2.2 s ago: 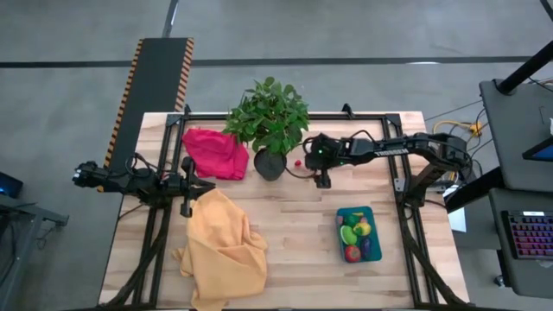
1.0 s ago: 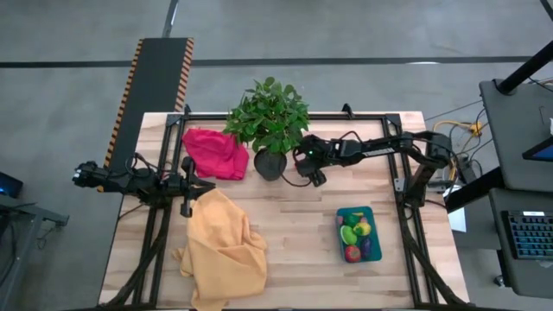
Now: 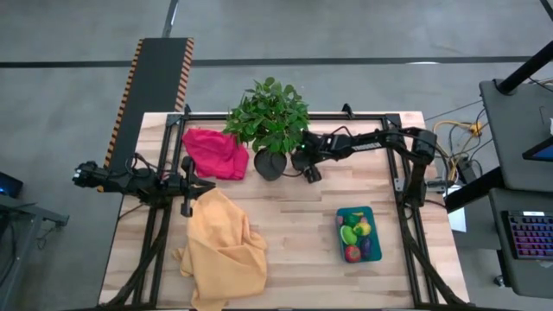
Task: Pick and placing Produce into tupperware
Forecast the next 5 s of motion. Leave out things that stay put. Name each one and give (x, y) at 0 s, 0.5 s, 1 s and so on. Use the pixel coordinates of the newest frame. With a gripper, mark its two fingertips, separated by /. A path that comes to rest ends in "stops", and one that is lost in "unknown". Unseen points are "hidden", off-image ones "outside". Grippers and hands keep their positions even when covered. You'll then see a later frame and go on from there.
small red toy strawberry: hidden hidden hidden hidden (336, 175) (346, 187) hidden hidden hidden (360, 216) (360, 216)
robot's right gripper: (297, 170)/(293, 156) (299, 169)/(296, 160) (298, 167)/(297, 162) (302, 164)/(301, 160) (321, 169)/(321, 166) (348, 196)/(347, 193) (362, 218)/(362, 215) (359, 217)/(360, 207) (323, 213)/(321, 200) (323, 180)/(323, 179) (349, 189)/(349, 189)

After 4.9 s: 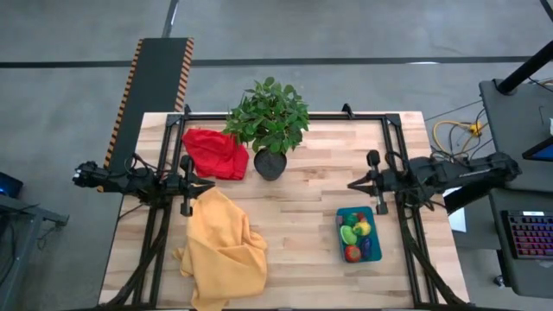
robot's right gripper: (347, 186)/(347, 186) (358, 189)/(358, 189) (354, 183)/(354, 183) (350, 179)/(350, 179) stops

